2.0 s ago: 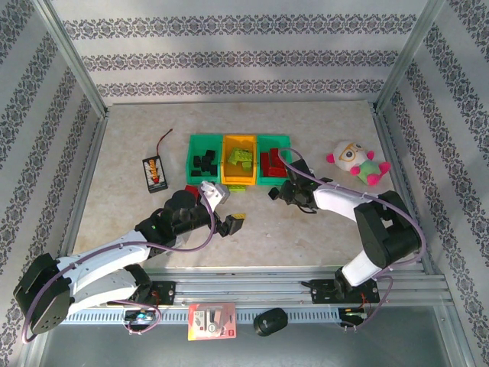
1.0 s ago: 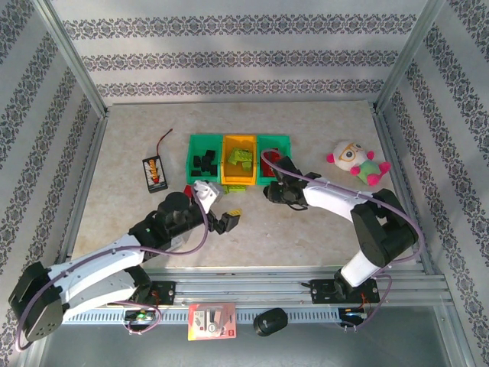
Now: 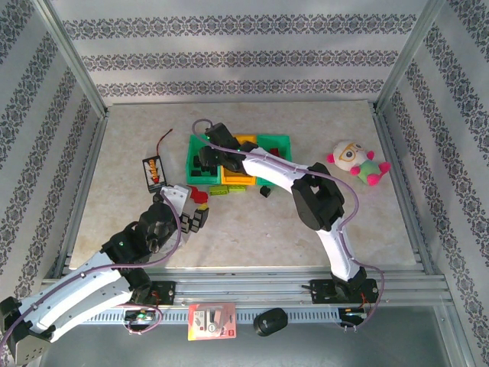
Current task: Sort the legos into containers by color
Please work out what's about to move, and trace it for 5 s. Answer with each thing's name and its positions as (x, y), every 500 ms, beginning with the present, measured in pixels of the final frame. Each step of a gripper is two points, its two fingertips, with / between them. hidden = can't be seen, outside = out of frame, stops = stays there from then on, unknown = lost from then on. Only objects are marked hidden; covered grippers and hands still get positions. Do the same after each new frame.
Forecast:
small black lego brick: (265, 191) hidden hidden hidden hidden hidden hidden hidden hidden (199, 158) (199, 158)
robot's left gripper: (176, 193)/(204, 205) (196, 197)/(220, 214) (210, 198)/(231, 217) (211, 196)/(231, 216) (210, 195)/(231, 214) (197, 193)/(220, 211) (188, 196)/(213, 212) (180, 198)/(207, 210) (177, 202)/(204, 205) (186, 203)/(207, 205) (192, 199)/(210, 202)
robot's right gripper: (205, 155)/(216, 154) (225, 164)/(242, 161) (258, 187)/(275, 189) (256, 191)/(268, 192) (257, 192)/(263, 193) (229, 173)/(236, 172) (205, 155)/(211, 154) (196, 152)/(212, 148) (224, 163)/(244, 157) (243, 183)/(263, 178) (243, 184)/(263, 178)

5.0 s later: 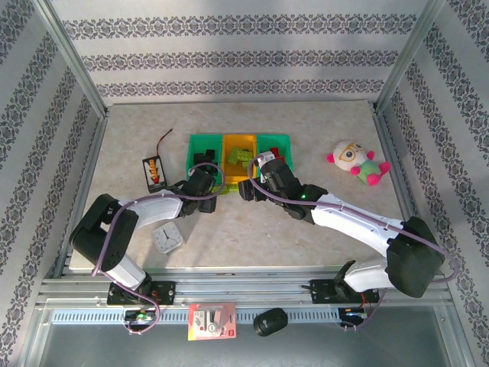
robot's left gripper: (192, 199)/(210, 202) (197, 197)/(207, 199) (208, 198)/(218, 201) (259, 153)/(268, 156) (264, 144)/(285, 153) (217, 167)/(242, 176) (176, 184)/(202, 188) (182, 192)/(197, 194) (184, 187)/(195, 189) (194, 182)/(205, 184) (247, 149)/(257, 151)
robot's right gripper: (243, 184)/(263, 178) (245, 185)/(265, 179) (260, 179)/(282, 174) (284, 182)/(307, 180) (286, 186)/(309, 184) (262, 191)/(283, 185) (229, 194)/(249, 185) (227, 193)/(247, 184) (227, 192)/(247, 183) (230, 190)/(250, 181) (257, 186)/(279, 179)

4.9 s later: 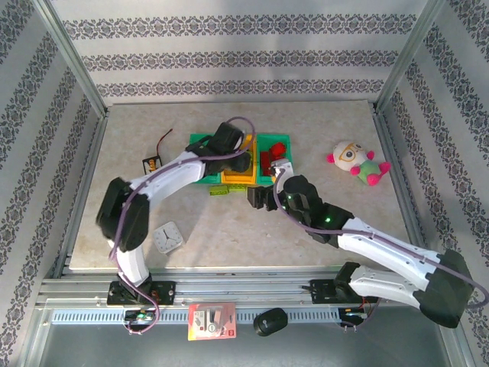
lime green lego brick: (219, 190) (219, 190) (219, 190) hidden hidden hidden hidden hidden (243, 158) stops
robot's left gripper: (234, 159)/(245, 161) (258, 139)/(272, 143) (225, 152)/(250, 159) (199, 184)/(225, 185) (206, 188)/(228, 188) (208, 188)/(224, 187) (220, 175)/(236, 175) (233, 147)/(248, 148) (222, 139)/(248, 142) (177, 157)/(206, 157) (159, 184)/(189, 186)
robot's right gripper: (250, 186)/(271, 179) (266, 188)/(288, 183) (260, 192)/(282, 187) (249, 195)/(269, 188) (247, 194)/(268, 188) (247, 195)/(268, 188) (257, 188)/(278, 182) (262, 188)/(284, 184) (255, 195)/(277, 191) (231, 192)/(254, 190) (222, 185)/(244, 184)

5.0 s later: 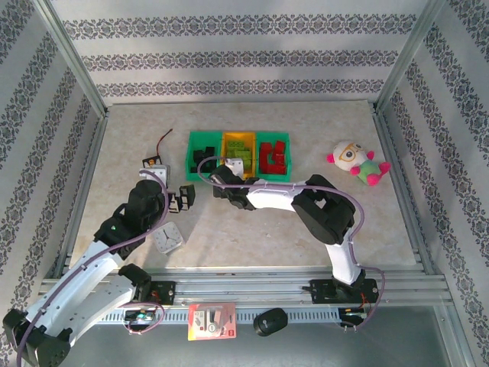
robot's left gripper: (160, 184)/(189, 186) (167, 185)/(195, 189) (168, 184)/(196, 188) (169, 185)/(197, 189) (169, 185)/(197, 189) (176, 186)/(202, 193) (192, 190)/(215, 201) (196, 187)/(219, 199) (182, 183)/(208, 190) (146, 173)/(174, 174) (146, 174)/(173, 176)
robot's right gripper: (222, 184)/(244, 183) (226, 178)/(245, 179) (224, 183)/(247, 184) (228, 183)/(251, 185) (232, 181)/(249, 183) (233, 193)/(250, 193) (233, 157)/(250, 158) (231, 139)/(247, 139) (233, 139)/(259, 137) (301, 161)/(330, 160) (327, 169)/(354, 173)

